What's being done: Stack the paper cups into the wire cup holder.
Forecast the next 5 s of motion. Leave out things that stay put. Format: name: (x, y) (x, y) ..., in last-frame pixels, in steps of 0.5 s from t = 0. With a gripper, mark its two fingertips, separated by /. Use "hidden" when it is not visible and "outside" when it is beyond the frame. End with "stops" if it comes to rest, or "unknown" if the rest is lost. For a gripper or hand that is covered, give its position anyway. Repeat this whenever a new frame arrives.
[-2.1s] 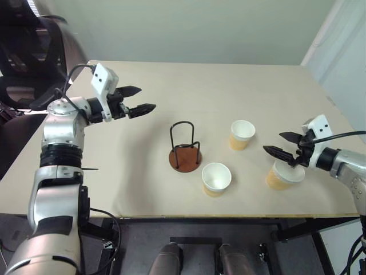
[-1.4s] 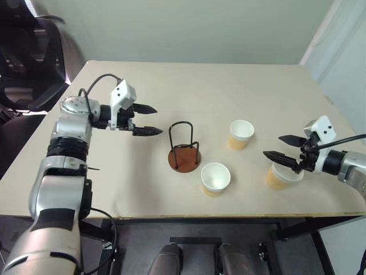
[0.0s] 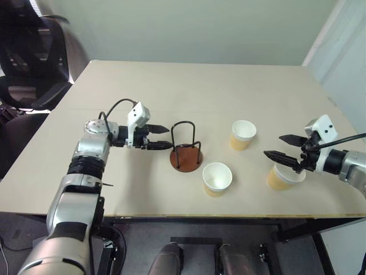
wire cup holder with wooden base: (186, 150) (186, 150) (186, 150) (186, 150) (186, 150) (189, 148) (195, 147) (198, 146) (200, 144) stops
left gripper: (170, 131)/(174, 146) (167, 133)/(170, 141) (167, 129)/(173, 143) (179, 131)/(182, 146) (182, 133)/(185, 143) (187, 134)/(188, 138) (194, 134)/(194, 136) (197, 133)/(198, 136) (198, 131)/(200, 136) (196, 128)/(202, 141) (192, 124)/(200, 143)
right gripper: (278, 137)/(264, 151) (278, 137)/(263, 151) (276, 138)/(262, 152) (269, 133)/(258, 150) (268, 120)/(258, 140) (267, 122)/(258, 142) (267, 125)/(257, 144) stops

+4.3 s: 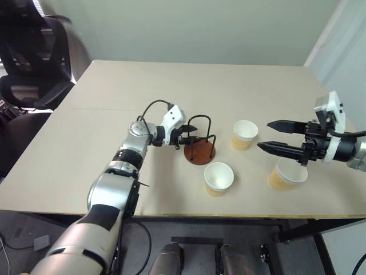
tan and white paper cup: (287, 174) (287, 174) (287, 174) (287, 174) (287, 174) (287, 174) (287, 174) (287, 174) (287, 174) (284, 169) (284, 160)
left gripper: (198, 129)/(202, 139) (194, 125)/(201, 144) (189, 121)/(198, 140) (174, 132)/(178, 152) (168, 122)/(175, 140) (168, 116)/(175, 134) (169, 115)/(177, 134) (171, 116)/(178, 133) (171, 114)/(178, 133) (160, 132)/(161, 152) (175, 119)/(173, 142)
right gripper: (266, 125)/(257, 144) (266, 125)/(257, 144) (265, 126)/(256, 146) (261, 131)/(251, 149) (268, 121)/(255, 140) (269, 122)/(262, 144) (277, 149)/(275, 173) (287, 163)/(286, 189) (280, 165)/(280, 192) (278, 170)/(276, 181) (282, 165)/(278, 172)

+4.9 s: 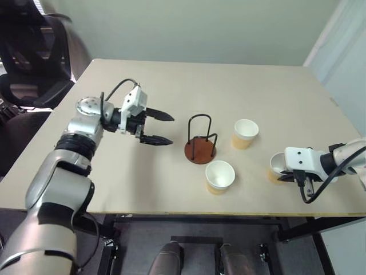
tan and white paper cup: (284, 168) (287, 130) (245, 111) (214, 110) (206, 119) (202, 133) (196, 141) stops
tan and white paper cup: (243, 135) (243, 135) (243, 135) (243, 135) (243, 135) (243, 135) (240, 133) (239, 132) (241, 133) (244, 133) (236, 110)
left gripper: (175, 120)/(173, 143) (176, 117)/(174, 140) (172, 115)/(170, 138) (168, 115)/(167, 138) (167, 114)/(166, 137) (168, 113)/(168, 137) (170, 113)/(169, 137) (170, 113)/(170, 136) (170, 114)/(169, 137) (169, 114)/(169, 137) (168, 117)/(168, 139)
right gripper: (280, 172)/(277, 179) (290, 133)/(281, 143) (247, 113)/(239, 124) (217, 111)/(210, 122) (206, 119)/(203, 131) (205, 103)/(205, 125) (225, 103)/(225, 128) (238, 119)/(239, 142) (241, 129)/(242, 146) (244, 136)/(243, 144) (240, 115)/(234, 123)

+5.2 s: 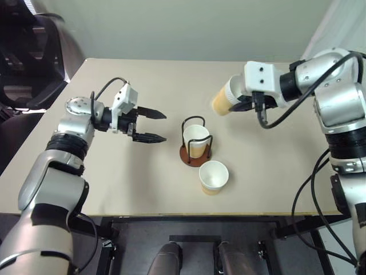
wire cup holder with wooden base: (196, 144) (196, 144) (196, 144) (196, 144) (197, 144) (204, 143) stops
tan and white paper cup: (196, 141) (196, 141) (196, 141) (196, 141) (198, 141) (205, 141) stops
tan and white paper cup: (230, 96) (204, 105) (203, 114) (202, 121) (201, 131) (207, 137) stops
left gripper: (167, 117)/(167, 140) (170, 118)/(170, 140) (167, 116)/(167, 139) (166, 115)/(166, 138) (166, 115)/(166, 137) (168, 116)/(167, 138) (170, 116)/(170, 139) (175, 121)/(172, 144) (177, 130)/(171, 154) (178, 134)/(170, 159) (178, 132)/(170, 158)
right gripper: (236, 100)/(228, 110) (213, 107)/(204, 119) (210, 116)/(203, 128) (208, 121)/(203, 133) (203, 119)/(205, 133) (210, 80)/(208, 110) (239, 128)/(245, 162) (242, 151)/(250, 184) (235, 157)/(244, 190) (226, 162)/(236, 194) (221, 165)/(232, 197)

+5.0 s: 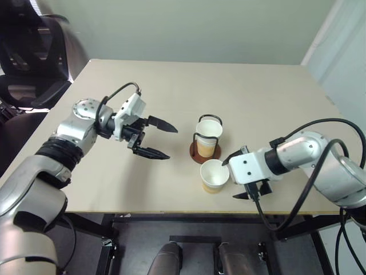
tan and white paper cup: (213, 177) (216, 175) (219, 175) (228, 174) (250, 131) (242, 112) (238, 109) (237, 109) (233, 110) (224, 111) (217, 109)
left gripper: (178, 132)/(170, 158) (177, 131)/(170, 156) (177, 132)/(169, 158) (176, 133)/(168, 158) (174, 125)/(168, 150) (169, 113)/(166, 139) (164, 106)/(162, 133) (162, 100)/(162, 126) (162, 97)/(163, 124) (161, 94)/(162, 120) (156, 87)/(159, 113)
right gripper: (221, 165)/(232, 197) (220, 167)/(232, 197) (222, 177)/(228, 190) (233, 178)/(233, 186) (260, 135)/(256, 144) (251, 116)/(248, 126) (247, 113)/(244, 122) (245, 114)/(242, 123) (242, 115)/(239, 124) (233, 116)/(230, 125) (226, 113)/(224, 122)

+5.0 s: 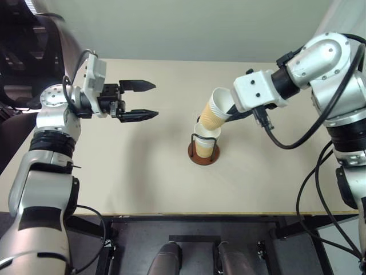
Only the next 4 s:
tan and white paper cup: (217, 109) (219, 114) (214, 119) (213, 118) (213, 121) (209, 129) (206, 135) (209, 133) (209, 133)
left gripper: (156, 87)/(159, 113) (156, 87)/(159, 114) (157, 88)/(160, 115) (158, 89)/(160, 115) (156, 92)/(160, 116) (152, 99)/(158, 118) (155, 119)/(158, 133) (158, 102)/(165, 117) (157, 94)/(165, 109)
right gripper: (226, 113)/(224, 122) (227, 120)/(226, 128) (222, 124)/(221, 132) (221, 124)/(220, 131) (237, 117)/(232, 125) (274, 103)/(259, 114) (292, 113)/(274, 126) (292, 115)/(274, 130) (287, 121)/(271, 136)

